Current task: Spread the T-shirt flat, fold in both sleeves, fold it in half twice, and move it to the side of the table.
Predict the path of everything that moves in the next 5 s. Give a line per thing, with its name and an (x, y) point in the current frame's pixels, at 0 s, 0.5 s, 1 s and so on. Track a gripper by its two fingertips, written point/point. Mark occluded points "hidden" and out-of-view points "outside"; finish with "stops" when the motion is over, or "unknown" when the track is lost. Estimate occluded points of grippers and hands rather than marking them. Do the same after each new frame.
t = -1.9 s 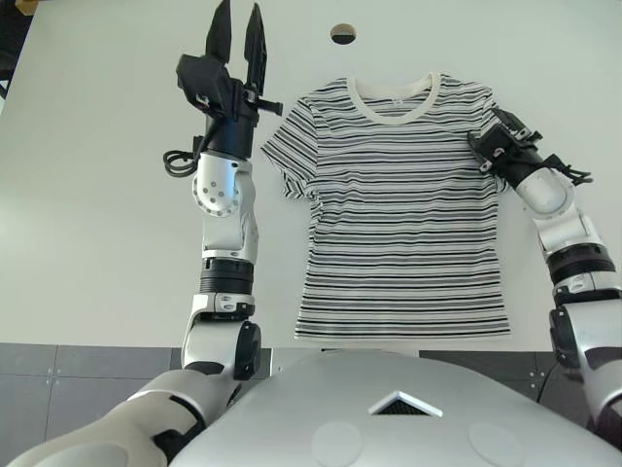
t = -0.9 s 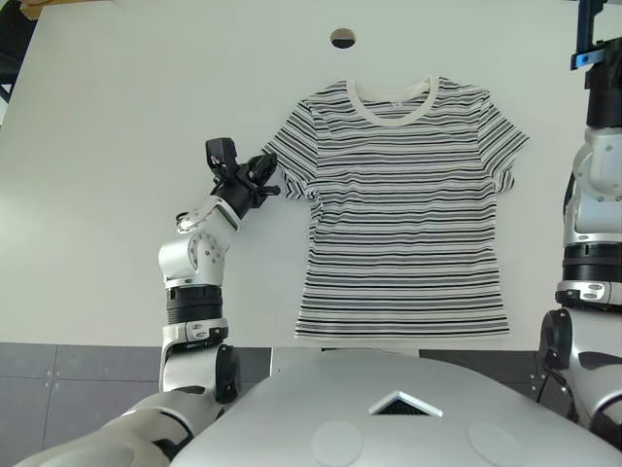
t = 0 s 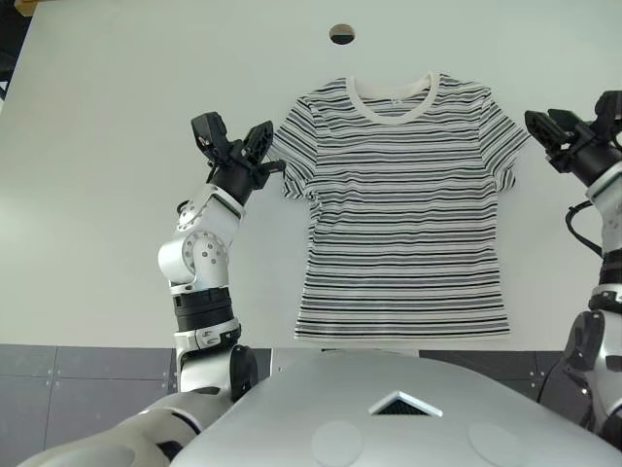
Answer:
black and white striped T-shirt: (401, 203) (401, 203) (401, 203) (401, 203) (401, 203) (401, 203) (404, 205) (406, 206) (408, 206) (415, 207) (415, 207)
left gripper: (261, 125)/(271, 122) (261, 139)/(269, 137) (261, 153)/(267, 152) (272, 147)/(278, 146) (278, 148)/(282, 147) (276, 131)/(279, 129) (304, 136)/(308, 134) (336, 141)/(340, 139) (351, 119)/(355, 119) (368, 82)/(377, 81) (347, 18)/(374, 13)
right gripper: (526, 112)/(549, 110) (514, 126)/(533, 126) (502, 140)/(516, 141) (502, 141)/(516, 143) (502, 141)/(516, 143) (502, 141)/(516, 143) (501, 140)/(515, 142) (499, 138)/(513, 140) (499, 137)/(513, 139) (498, 136)/(512, 138) (495, 135)/(507, 137)

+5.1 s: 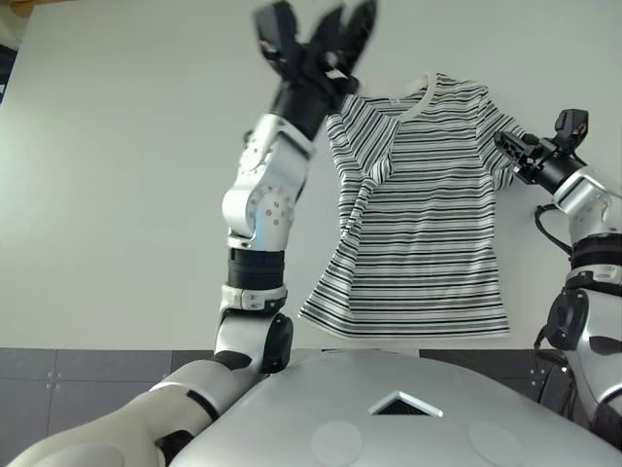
black and white striped T-shirt: (415, 207) (415, 207) (415, 207) (411, 209) (409, 211) (408, 213) (408, 214) (408, 214) (409, 215) (409, 218) (407, 223)
left gripper: (343, 5)/(373, 0) (207, 0)/(262, 0) (245, 0)/(294, 21) (257, 1)/(302, 28) (250, 2)/(295, 27) (266, 102)/(293, 133) (277, 232)/(274, 259) (301, 292)/(284, 312) (327, 299)/(310, 319) (330, 305)/(322, 316) (324, 317)/(321, 321)
right gripper: (495, 134)/(506, 137) (500, 139)/(503, 137) (515, 125)/(519, 122) (466, 122)/(470, 119) (430, 139)/(434, 135) (476, 176)/(481, 164) (528, 260)/(528, 244) (519, 310)/(514, 295) (499, 320)/(493, 304) (487, 327)/(482, 317) (487, 326)/(485, 321)

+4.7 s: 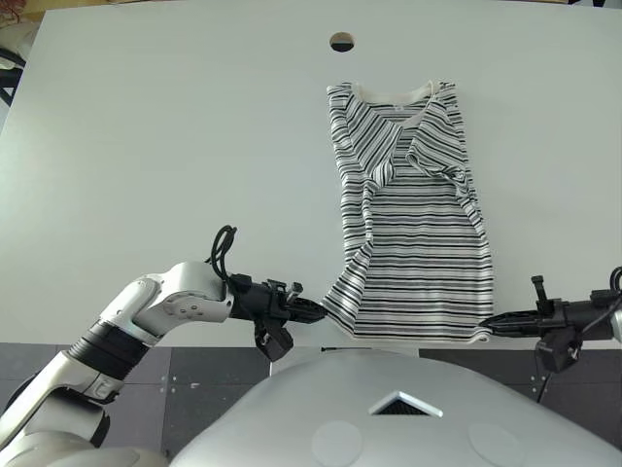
black and white striped T-shirt: (409, 219) (405, 226) (401, 233) (401, 207) (404, 173) (405, 163) stops
left gripper: (328, 311)/(325, 315) (321, 321)/(319, 325) (315, 332)/(313, 336) (319, 215)/(318, 219) (320, 118)/(320, 123) (326, 143)/(326, 148) (326, 178)/(329, 188) (321, 191)/(326, 206) (329, 174)/(331, 185) (337, 156)/(335, 164) (325, 120)/(323, 125)
right gripper: (482, 329)/(479, 324) (491, 324)/(490, 318) (500, 318)/(500, 313) (495, 223)/(496, 217) (478, 125)/(480, 120) (464, 112)/(466, 107) (457, 120)/(460, 115) (454, 122)/(457, 116) (452, 122)/(455, 117) stops

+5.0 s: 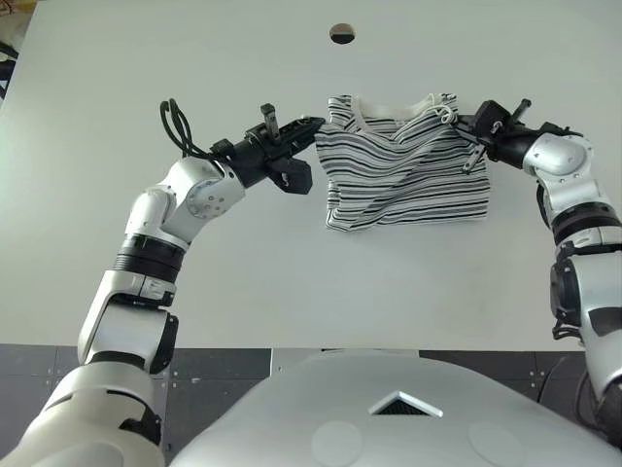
black and white striped T-shirt: (403, 161) (401, 159) (401, 154) (401, 155) (399, 156) (392, 184) (380, 216) (378, 214) (378, 214) (379, 214) (378, 223)
left gripper: (325, 120)/(323, 125) (321, 91)/(320, 96) (318, 93)/(317, 97) (288, 52)/(283, 63) (353, 156)/(349, 162) (371, 188)/(368, 193) (346, 164)/(345, 174) (294, 178)/(294, 205) (311, 237)/(305, 264) (332, 250)/(325, 269) (333, 275)/(330, 282)
right gripper: (448, 123)/(451, 118) (466, 107)/(468, 101) (477, 104)/(481, 99) (489, 97)/(508, 82) (457, 117)/(467, 90) (414, 196)/(411, 175) (397, 256)/(391, 232) (462, 246)/(465, 209) (448, 271)/(444, 239) (425, 256)/(417, 235) (418, 256)/(413, 249)

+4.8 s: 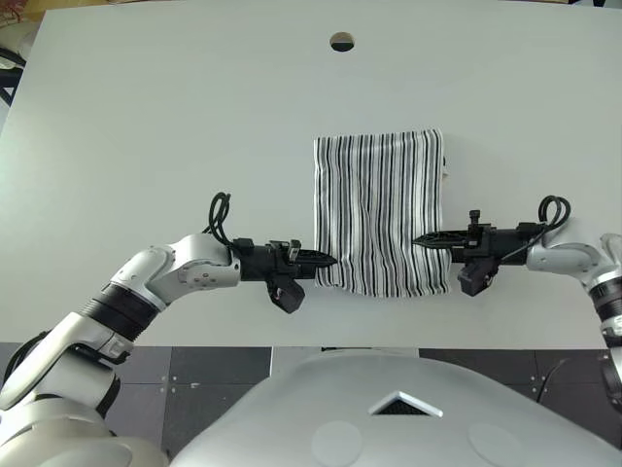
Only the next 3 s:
black and white striped T-shirt: (380, 214) (374, 236) (379, 238) (371, 225) (366, 212) (419, 182) (473, 155)
left gripper: (337, 261)/(332, 268) (328, 296)/(326, 305) (321, 258)/(320, 270) (310, 215)/(309, 229) (270, 167)/(278, 177) (249, 135)/(261, 142) (238, 113)/(251, 118)
right gripper: (418, 249)/(412, 241) (418, 266)/(414, 260) (438, 254)/(435, 238) (423, 210)/(424, 191) (434, 133)/(452, 113) (443, 133)/(458, 108) (448, 149)/(457, 119)

